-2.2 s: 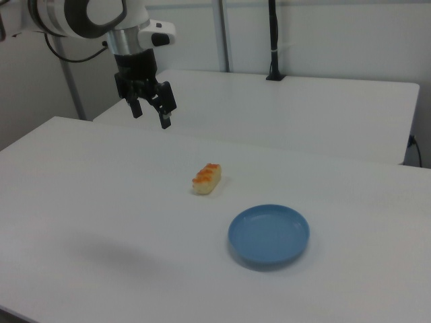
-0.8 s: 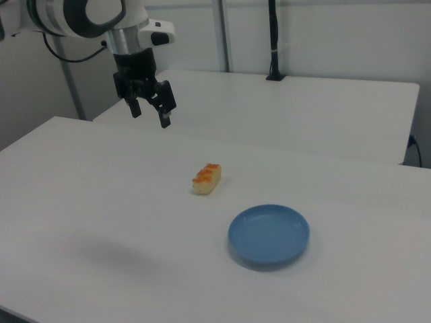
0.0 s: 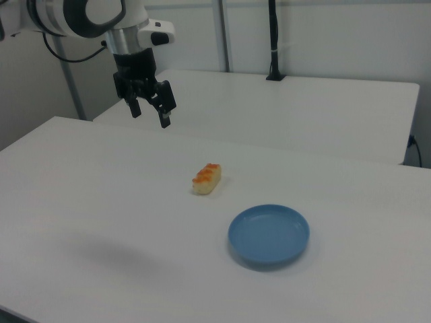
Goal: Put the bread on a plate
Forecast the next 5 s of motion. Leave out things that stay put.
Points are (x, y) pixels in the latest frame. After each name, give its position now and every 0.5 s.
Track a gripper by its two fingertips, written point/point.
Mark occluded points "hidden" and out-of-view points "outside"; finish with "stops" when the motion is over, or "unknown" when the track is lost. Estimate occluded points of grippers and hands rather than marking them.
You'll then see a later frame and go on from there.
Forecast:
toasted bread roll: (207, 179) (207, 179) (207, 179) (207, 179) (207, 179) (207, 179) (207, 179) (207, 178) (208, 177) (209, 175) (220, 176)
gripper: (166, 126)/(139, 117) (167, 126)/(140, 117) (174, 134)/(147, 126) (197, 158)/(171, 152) (206, 171)/(181, 166) (214, 177)/(189, 173) (210, 178)/(186, 174) (212, 179)/(188, 175) (212, 183)/(191, 179) (209, 184)/(198, 181) (209, 167)/(200, 164)

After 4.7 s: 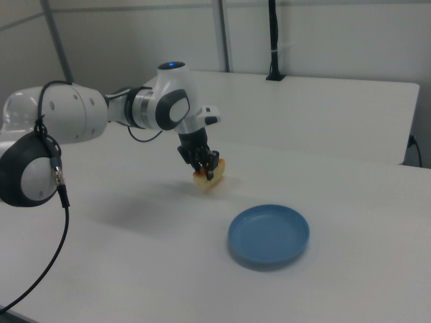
toasted bread roll: (209, 174) (228, 177) (247, 180) (258, 192) (260, 210) (261, 217) (262, 223) (263, 228) stops
gripper: (210, 179)/(200, 176) (213, 164)/(204, 161) (252, 169)/(242, 165) (256, 201)/(246, 196) (260, 222)/(251, 217) (262, 235)/(252, 228) (271, 228)/(248, 214) (229, 180)/(205, 166) (179, 134)/(154, 124) (175, 131)/(147, 124) (180, 131)/(152, 125)

